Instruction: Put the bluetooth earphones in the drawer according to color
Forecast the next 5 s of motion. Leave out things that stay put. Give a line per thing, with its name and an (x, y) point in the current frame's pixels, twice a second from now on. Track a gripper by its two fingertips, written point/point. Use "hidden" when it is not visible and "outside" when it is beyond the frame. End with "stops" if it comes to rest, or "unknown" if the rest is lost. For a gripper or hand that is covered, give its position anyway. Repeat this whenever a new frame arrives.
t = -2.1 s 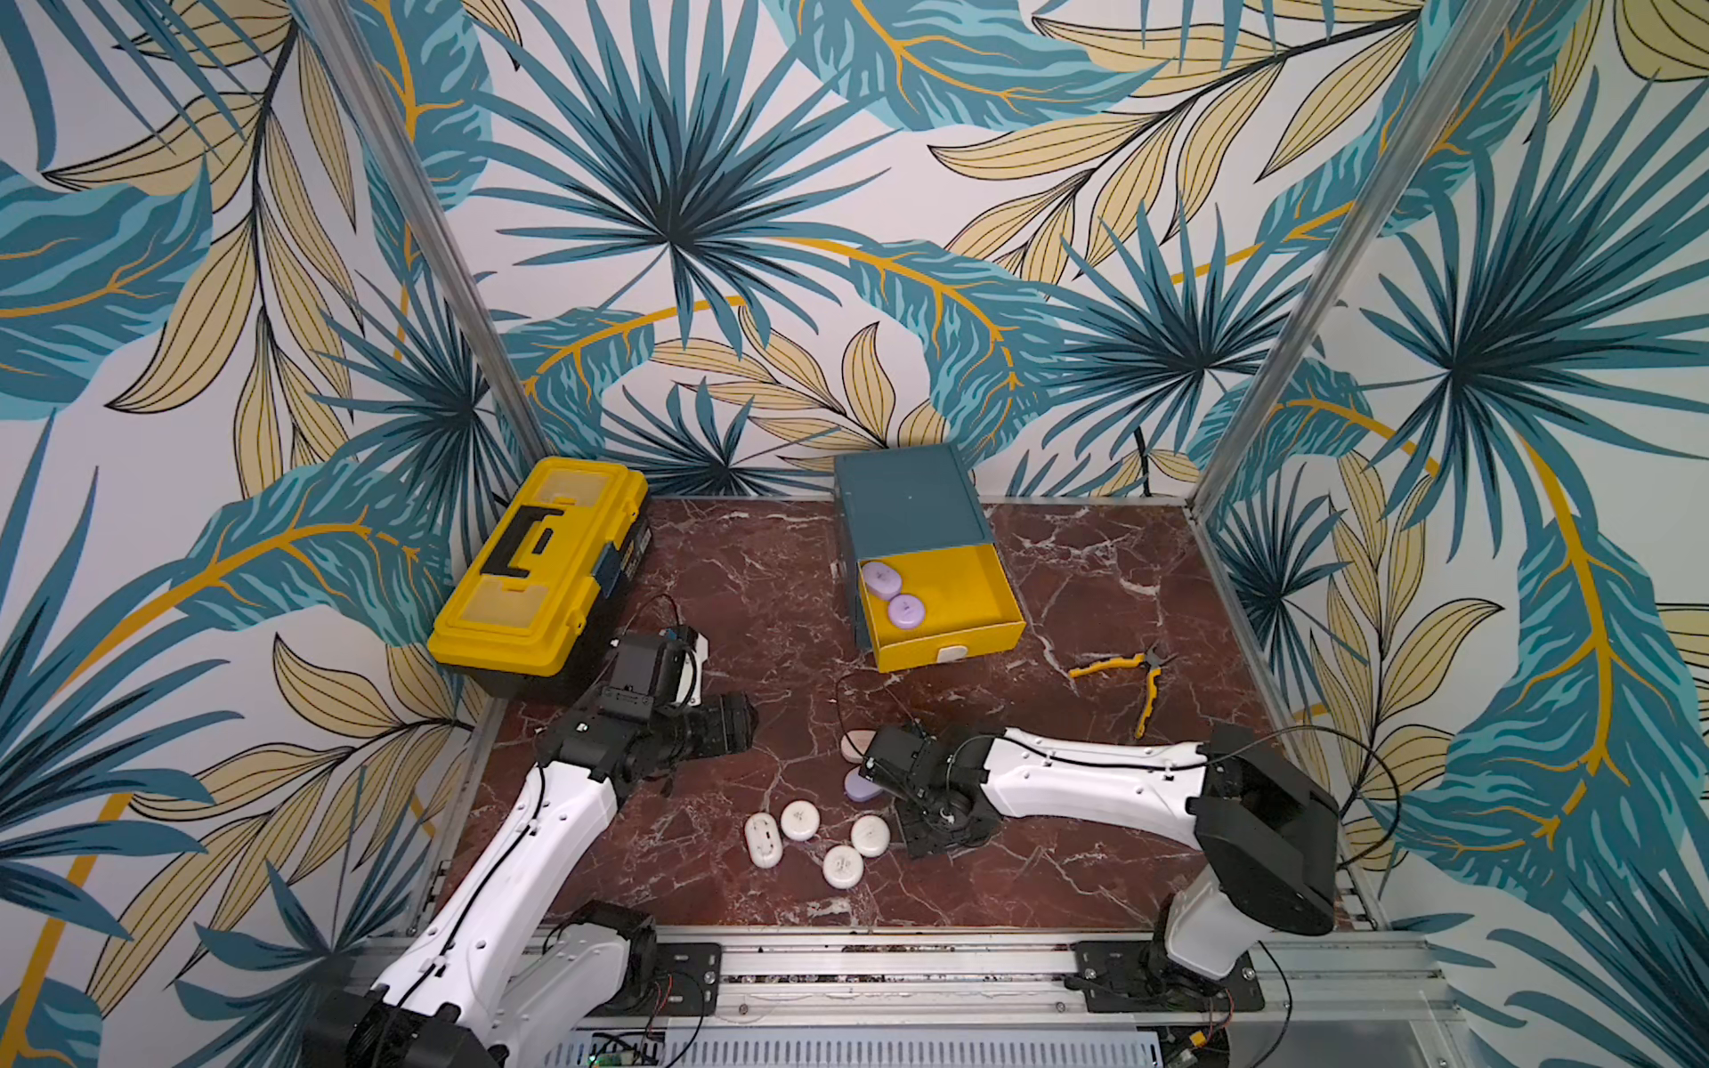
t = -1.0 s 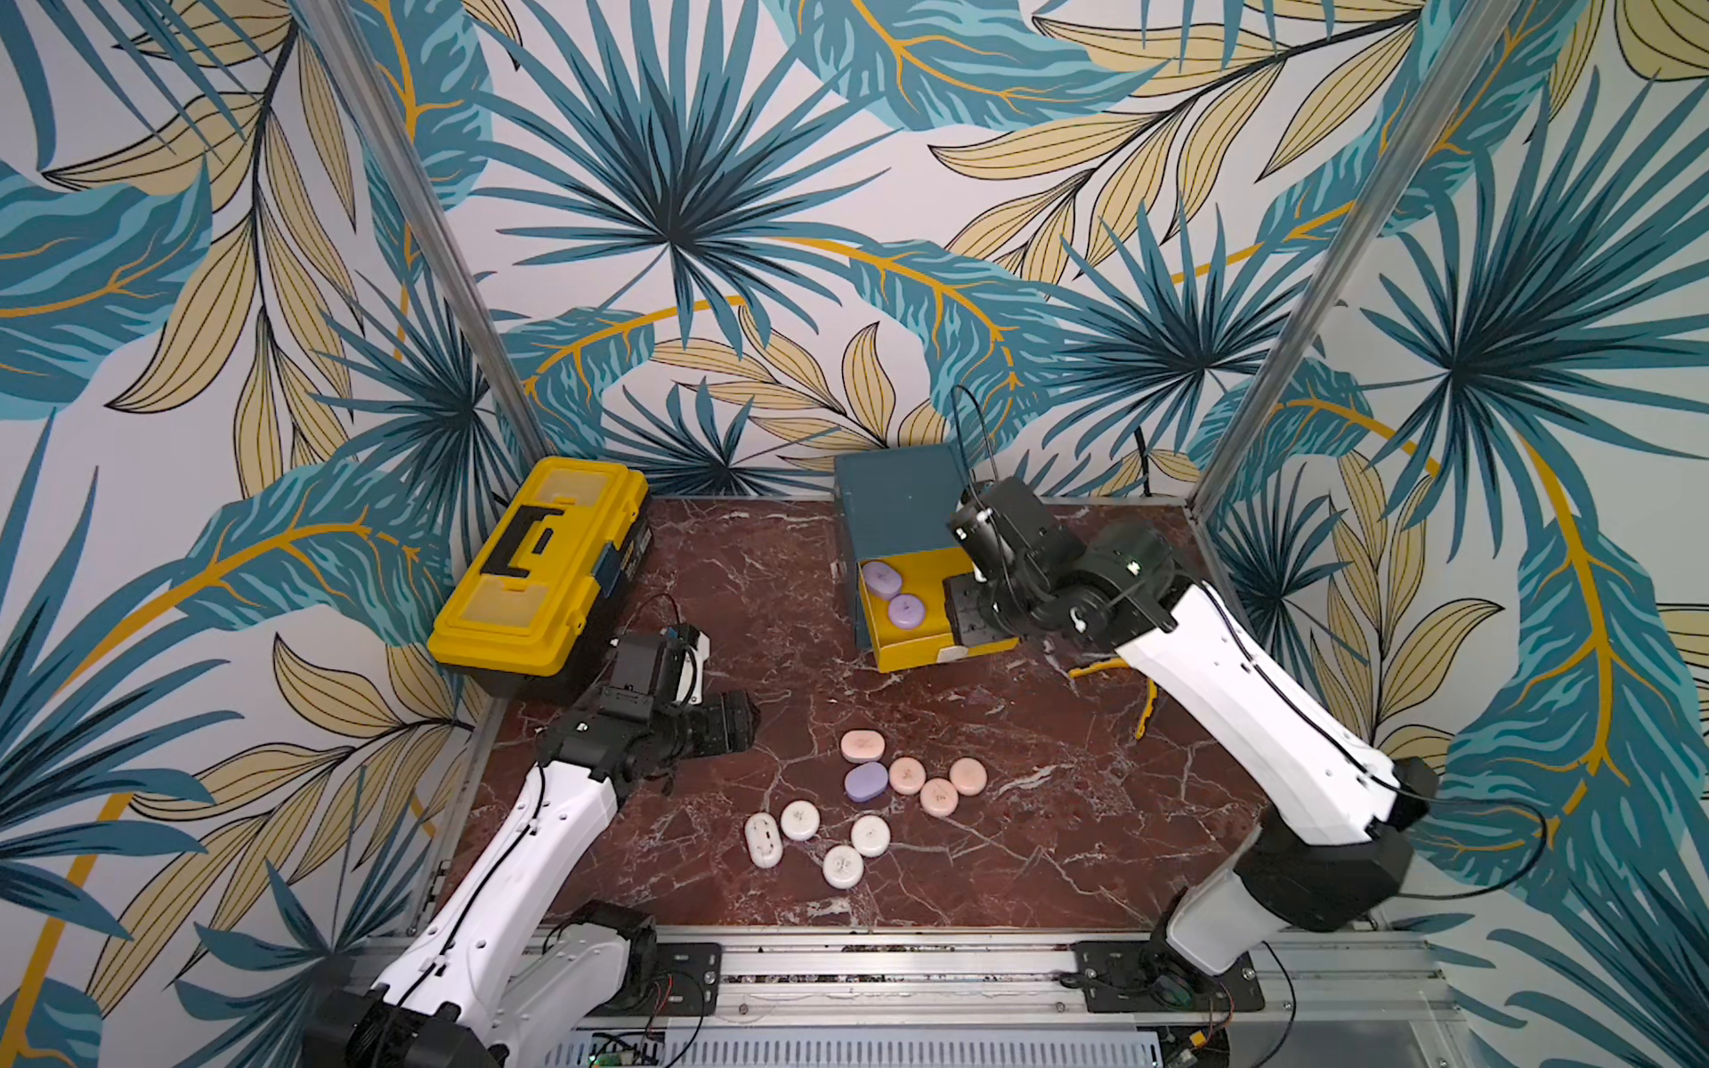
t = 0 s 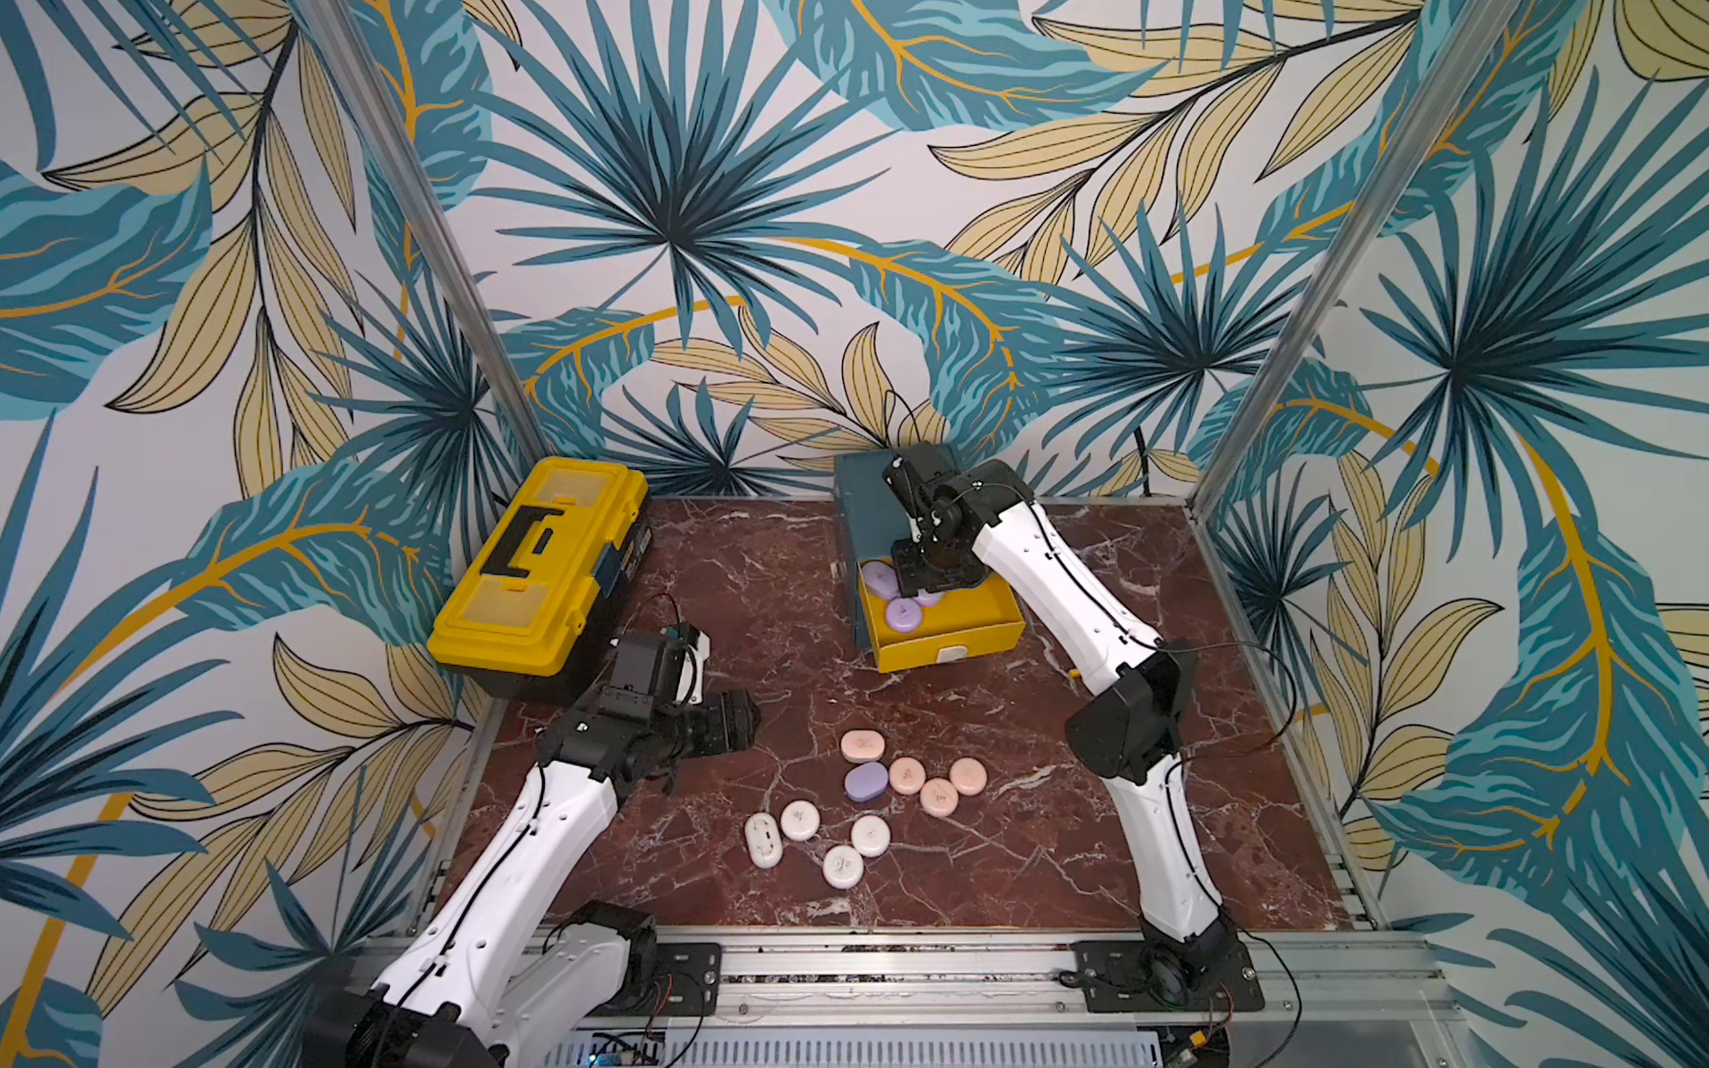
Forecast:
robot's left gripper: (702, 724)/(758, 715) (702, 723)/(758, 715) (728, 733)/(783, 731) (806, 760)/(857, 785) (846, 759)/(889, 785) (844, 764)/(885, 787) (847, 774)/(884, 796) (849, 779)/(874, 794) (823, 733)/(852, 750) (907, 623)/(936, 642) (971, 573)/(999, 590)
robot's right gripper: (907, 586)/(946, 579) (915, 564)/(963, 556) (981, 605)/(1037, 593) (1059, 629)/(1123, 624) (1069, 633)/(1134, 629) (1069, 633)/(1135, 629) (1069, 636)/(1133, 632) (1068, 636)/(1133, 632) (1067, 636)/(1132, 633) (1072, 640)/(1136, 637) (1076, 645)/(1142, 642)

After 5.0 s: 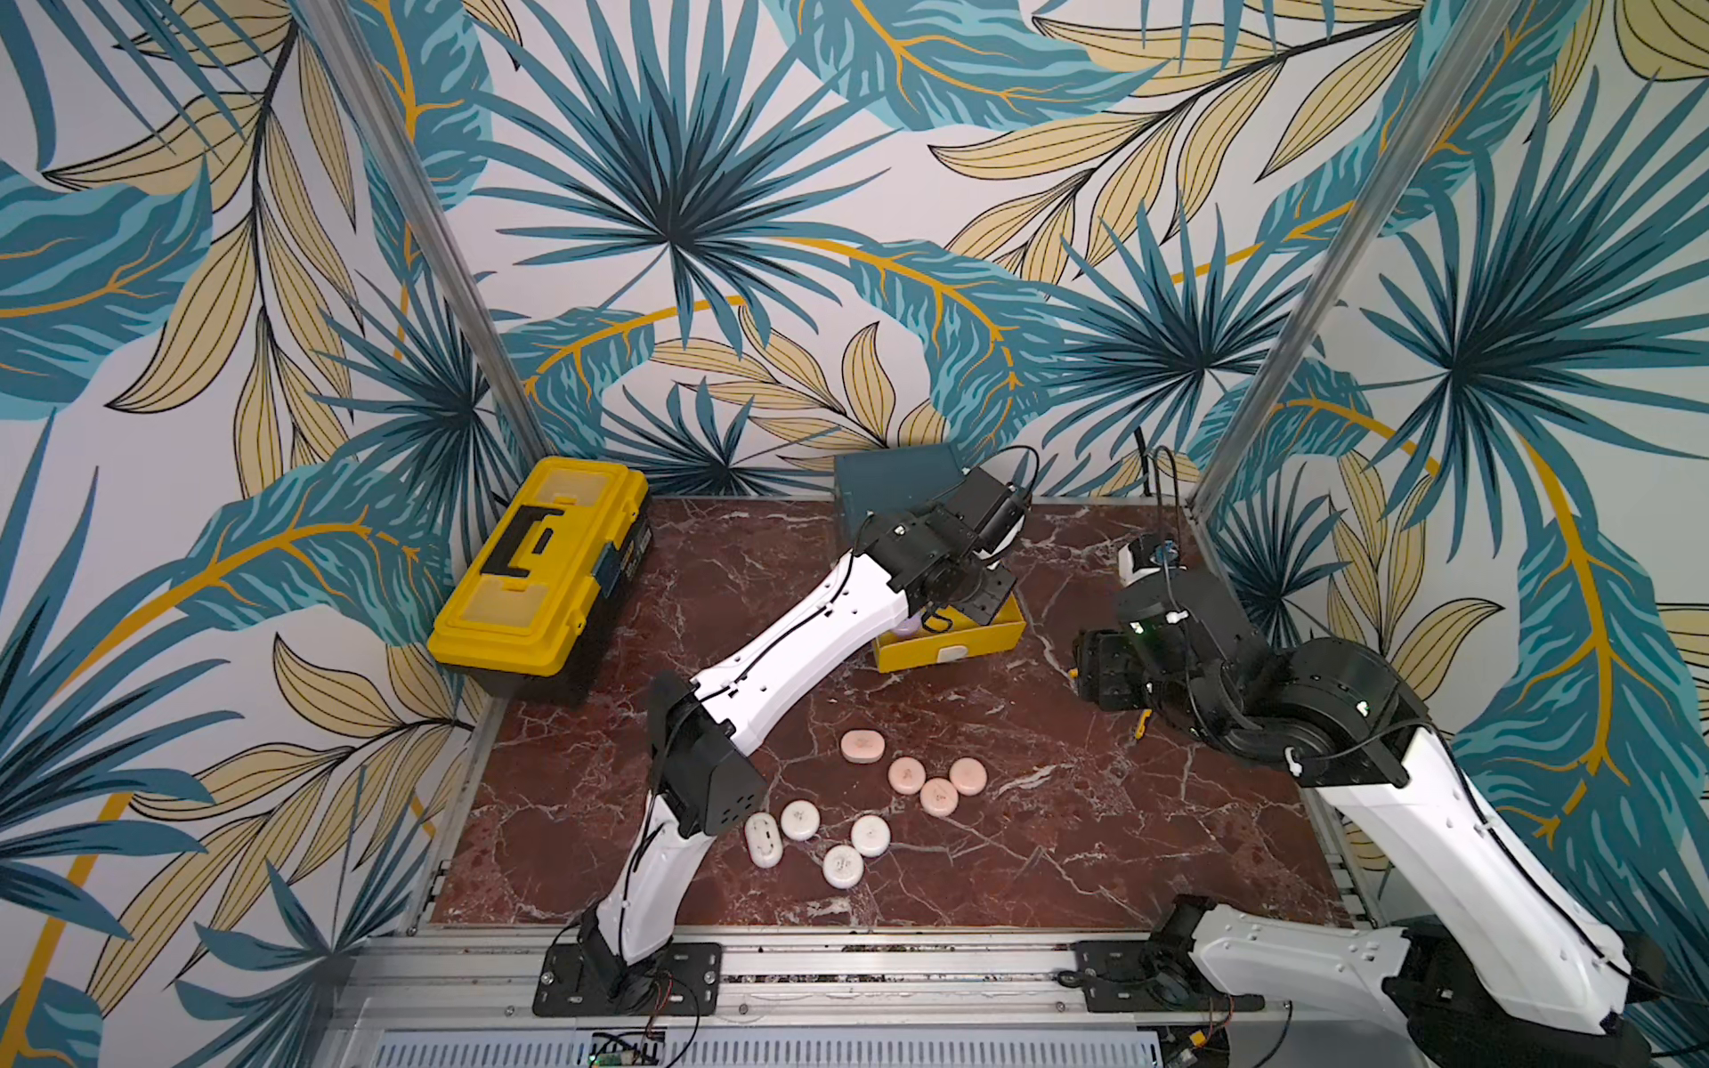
yellow drawer: (940, 606) (940, 606) (940, 606) (940, 606) (940, 606) (938, 603) (927, 583) (922, 570) (919, 563) stops
robot's left gripper: (969, 576)/(996, 593) (969, 585)/(995, 601) (957, 583)/(998, 606) (890, 495)/(942, 517) (739, 613)/(780, 622) (714, 663)/(755, 668) (712, 670)/(756, 675) stops
robot's right gripper: (1076, 645)/(1141, 642) (1078, 645)/(1144, 642) (1076, 645)/(1141, 642) (1045, 667)/(1093, 664) (981, 702)/(988, 701) (948, 665)/(955, 665) (945, 616)/(951, 615) (933, 585)/(939, 585) (924, 571)/(932, 571) (921, 629)/(956, 635) (914, 604)/(931, 624)

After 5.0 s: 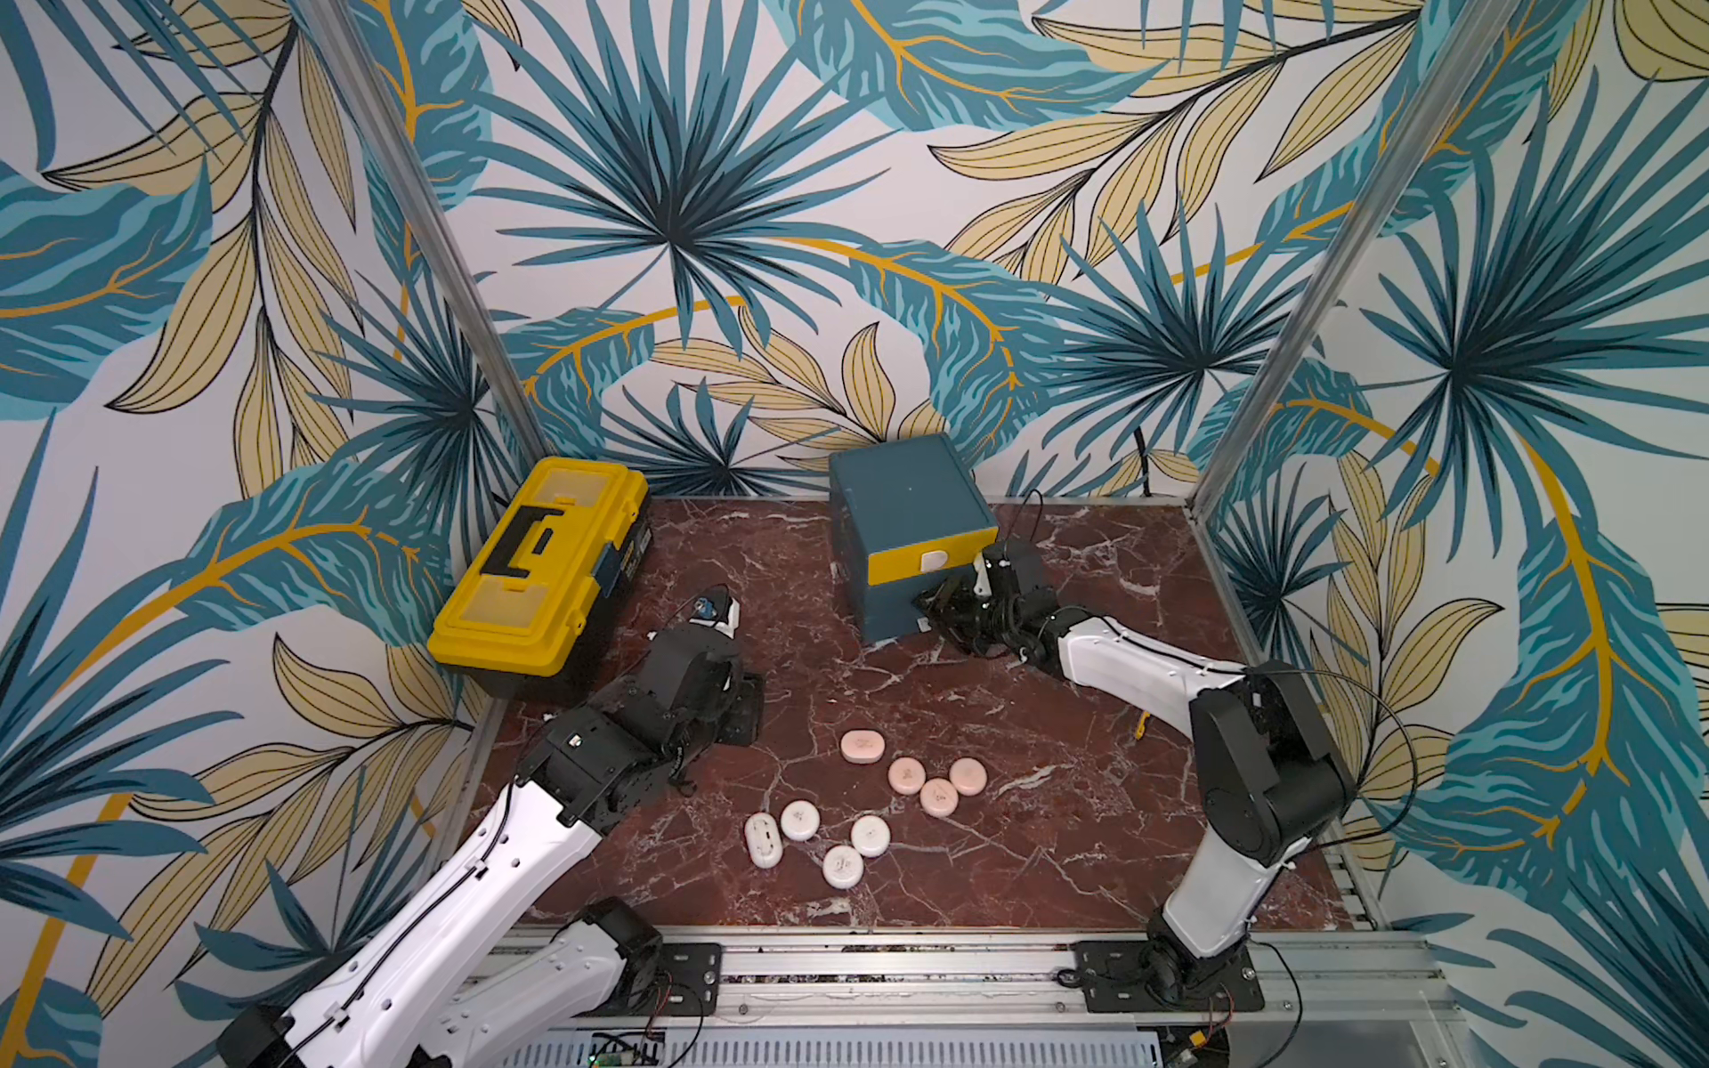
robot's right gripper: (913, 600)/(930, 620) (926, 609)/(937, 629) (948, 606)/(951, 626) (952, 577)/(950, 594) (945, 576)/(944, 593) (935, 583)/(935, 600) (933, 581)/(933, 595) (932, 585)/(932, 588) (945, 611)/(945, 615) (959, 642)/(959, 645) (961, 647)/(966, 667)

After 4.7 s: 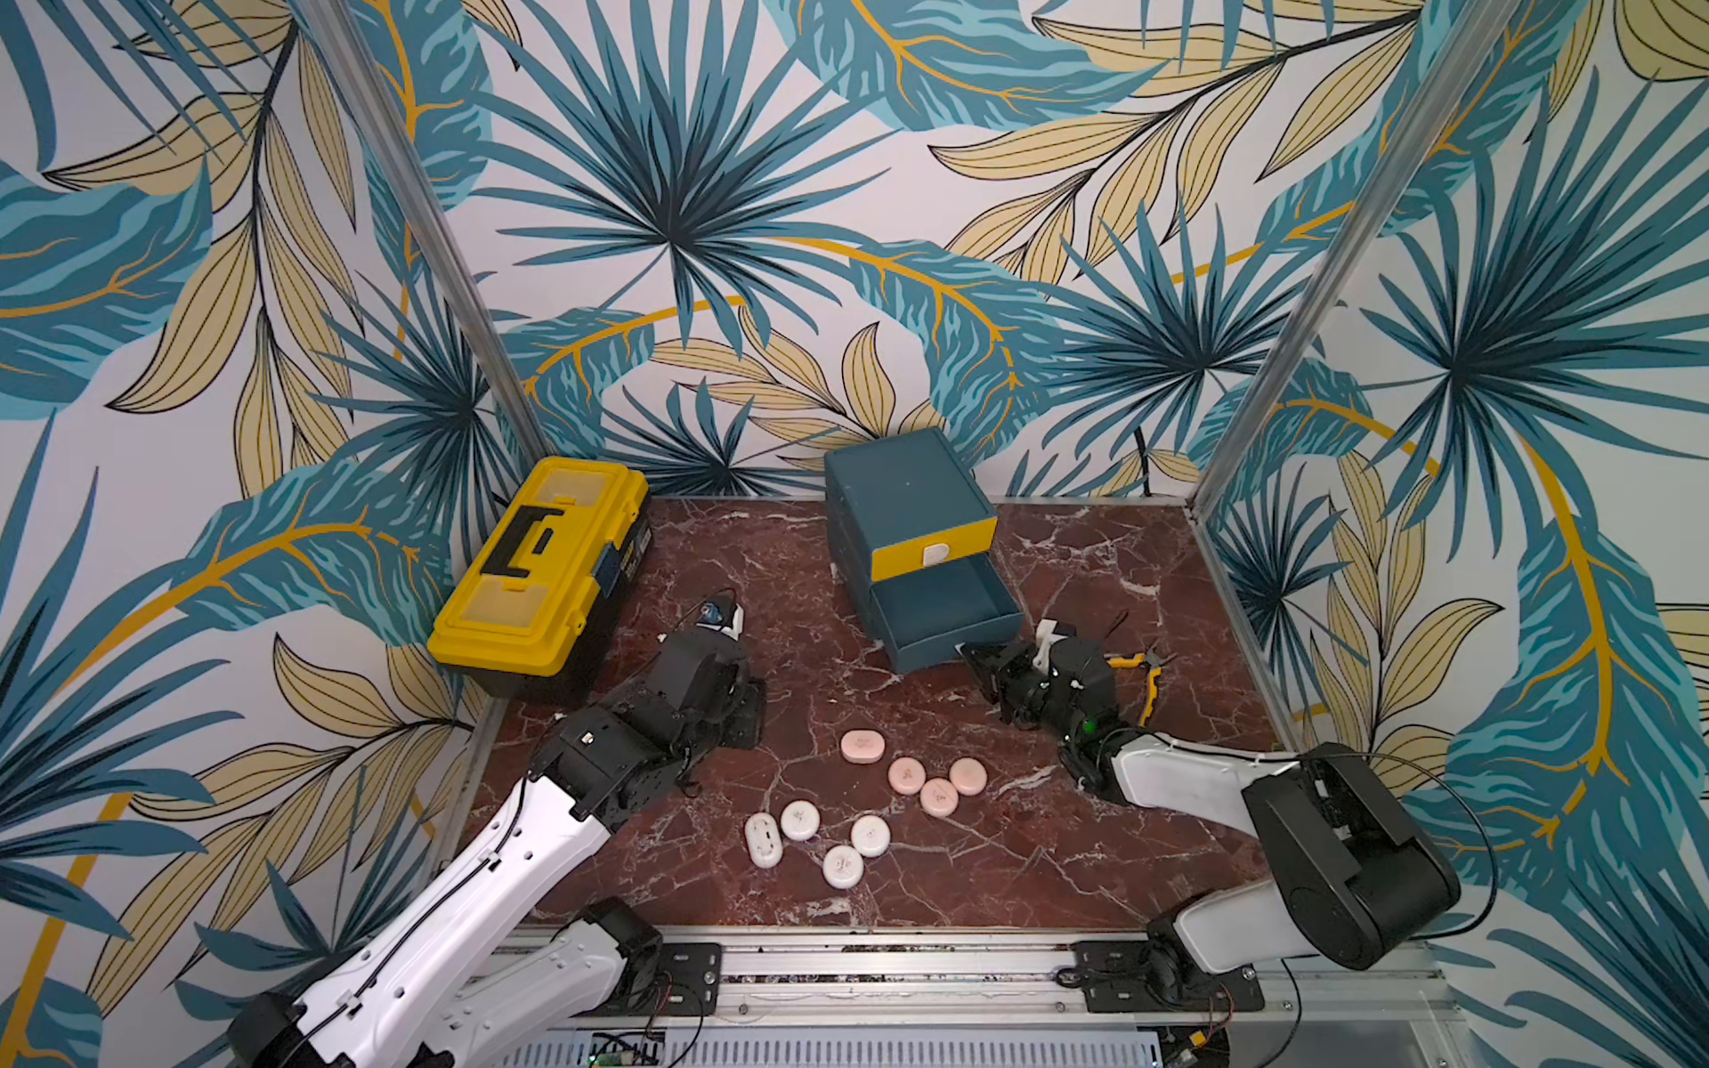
robot's right gripper: (964, 648)/(965, 651) (958, 645)/(966, 670) (979, 657)/(1000, 691) (1006, 769)/(1061, 775) (967, 777)/(1024, 769) (941, 778)/(998, 771) (940, 771)/(990, 767) (953, 780)/(997, 778) (960, 770)/(998, 770) (963, 673)/(1004, 674) (922, 608)/(959, 608)

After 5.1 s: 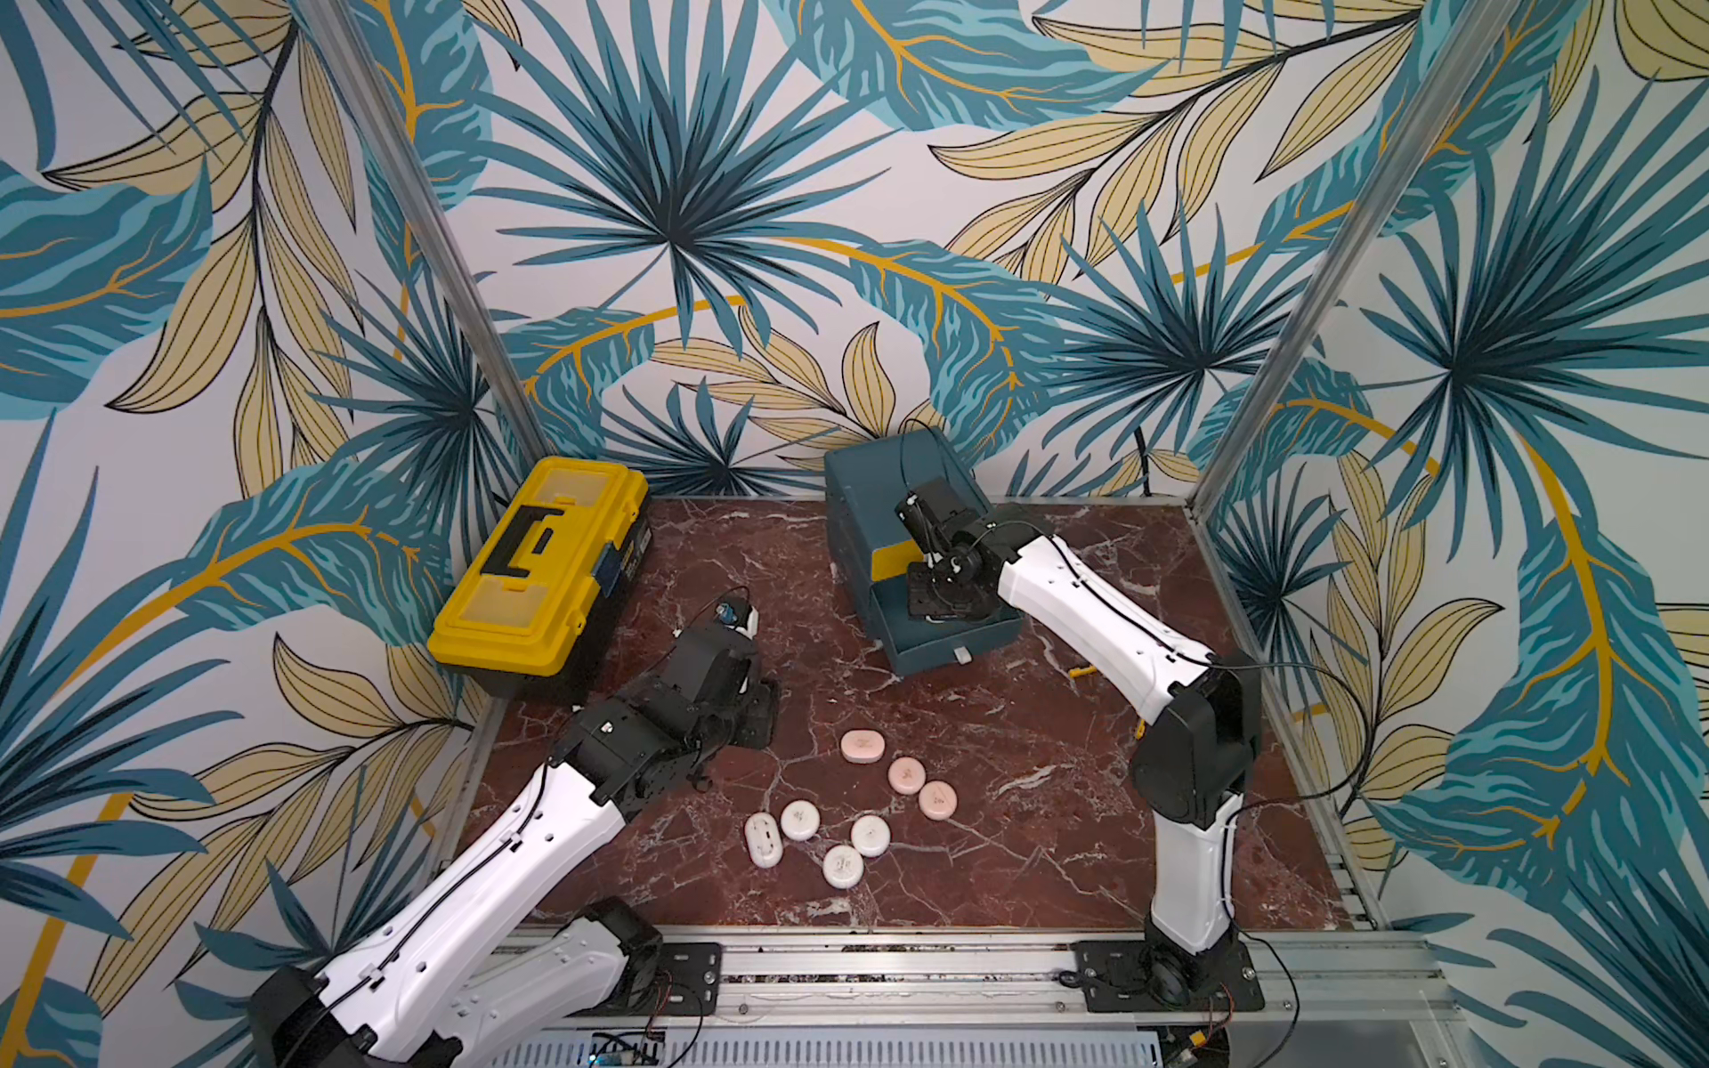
robot's right gripper: (917, 606)/(954, 606) (904, 592)/(939, 592) (918, 608)/(954, 608) (909, 601)/(945, 601) (916, 576)/(953, 576) (934, 614)/(971, 612) (910, 601)/(945, 598) (906, 601)/(946, 598) (927, 611)/(972, 606) (955, 749)/(1005, 739) (925, 812)/(979, 796)

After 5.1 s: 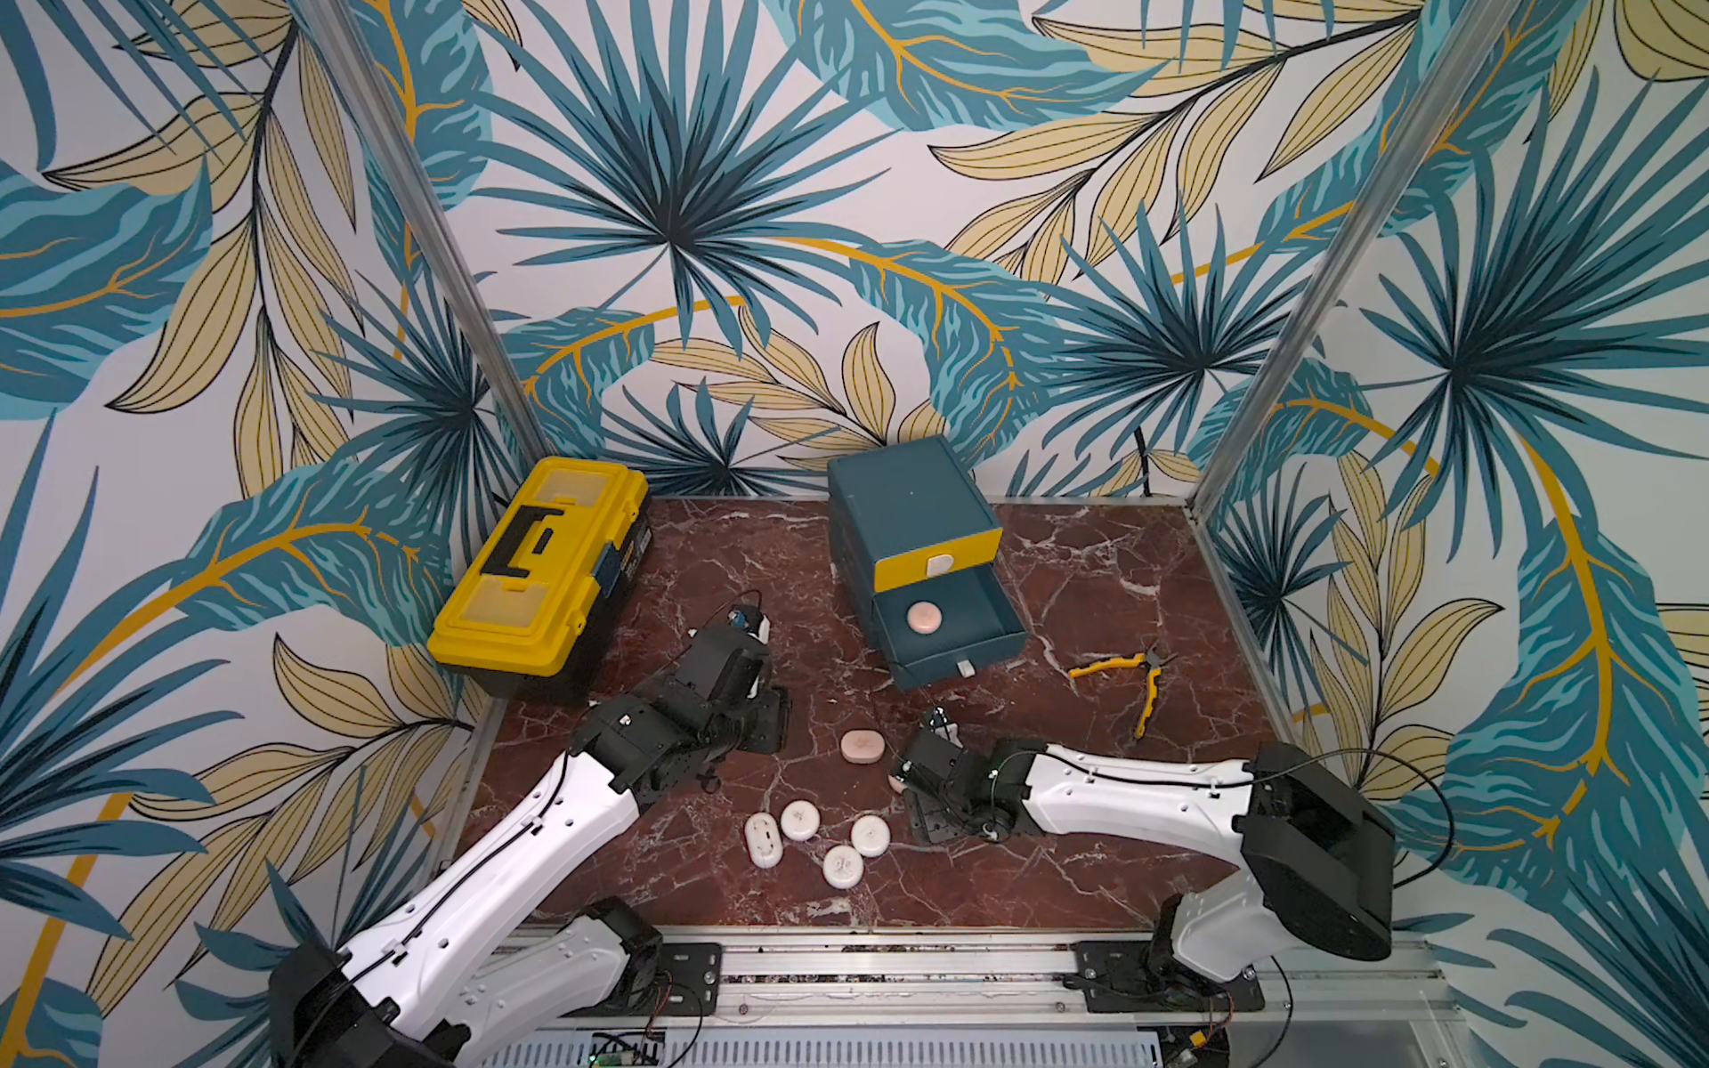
robot's right gripper: (918, 813)/(973, 797) (913, 816)/(962, 799) (919, 804)/(954, 793) (947, 769)/(984, 760) (981, 658)/(1020, 655) (945, 616)/(981, 615) (947, 616)/(982, 615) (946, 616)/(988, 615) (965, 581)/(1013, 579) (934, 763)/(984, 752) (877, 776)/(925, 762)

